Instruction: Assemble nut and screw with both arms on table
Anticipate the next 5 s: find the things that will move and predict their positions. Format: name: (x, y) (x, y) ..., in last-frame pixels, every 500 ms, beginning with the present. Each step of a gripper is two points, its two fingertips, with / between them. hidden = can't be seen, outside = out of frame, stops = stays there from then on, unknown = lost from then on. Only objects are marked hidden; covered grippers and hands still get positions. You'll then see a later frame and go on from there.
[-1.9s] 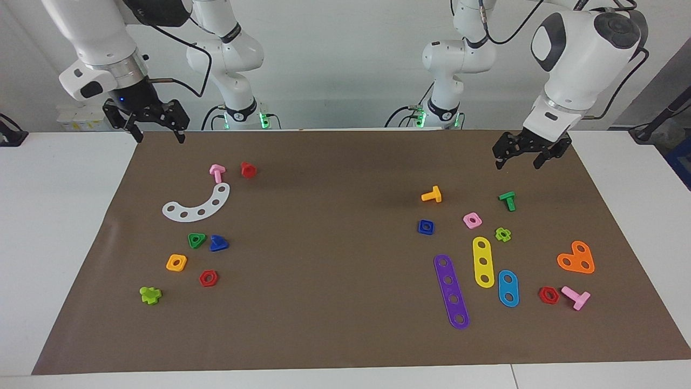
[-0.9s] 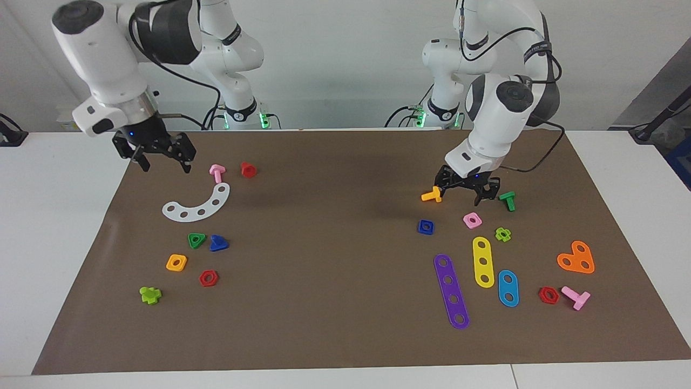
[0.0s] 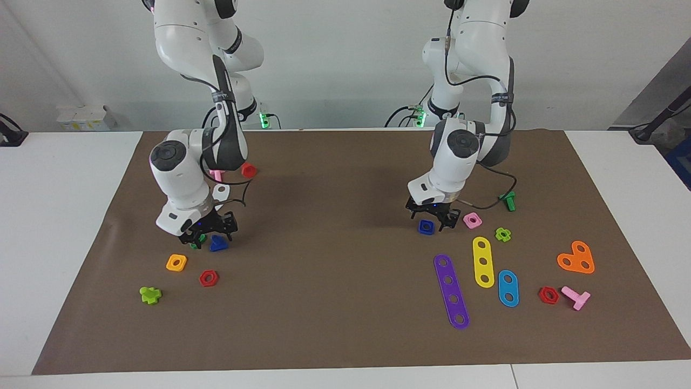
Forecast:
blue triangular-head screw: (218, 243) (218, 243) (218, 243) (218, 243) (220, 244) (282, 223) (338, 217) (367, 227) (368, 234) stops
blue square nut: (425, 227) (425, 227) (425, 227) (425, 227) (429, 224) (436, 223) (437, 223) (419, 218) (415, 218) (397, 224) (380, 228)
robot's left gripper: (415, 218)/(440, 229) (413, 221)/(437, 231) (416, 222)/(435, 230) (419, 224)/(432, 230) (420, 222)/(435, 225) (430, 220)/(445, 222) (430, 220)/(445, 220) (410, 216)/(425, 215) (407, 215)/(422, 215) (399, 222)/(414, 221) (366, 226)/(381, 225)
robot's right gripper: (201, 246)/(229, 239) (208, 243)/(226, 238) (206, 245)/(222, 241) (209, 244)/(222, 241) (214, 244)/(221, 242) (274, 224)/(281, 223) (337, 215)/(343, 215) (364, 226)/(370, 226) (359, 231)/(377, 230) (307, 216)/(341, 217) (208, 182)/(244, 185)

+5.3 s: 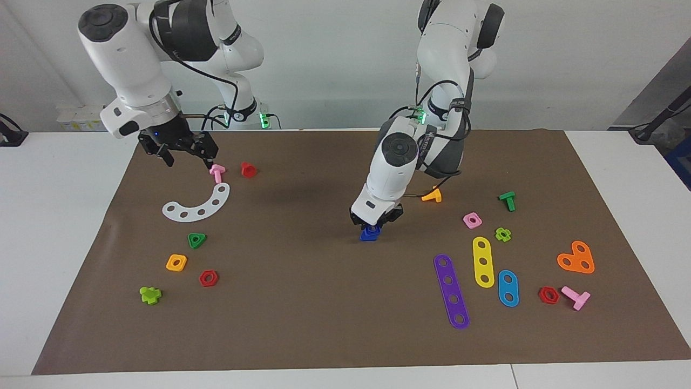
robot's left gripper: (364, 228)/(379, 226) (362, 229)/(376, 228) (361, 229)/(375, 228) (363, 229)/(377, 227) (364, 227)/(378, 225) (363, 228)/(377, 226) (363, 233)/(377, 230) (357, 233)/(383, 229) (390, 233)/(420, 226) (484, 205)/(514, 198) (516, 172)/(550, 168)
robot's right gripper: (174, 164)/(210, 167) (146, 151)/(182, 152) (137, 135)/(175, 136) (140, 139)/(178, 140) (134, 142)/(174, 143) stops

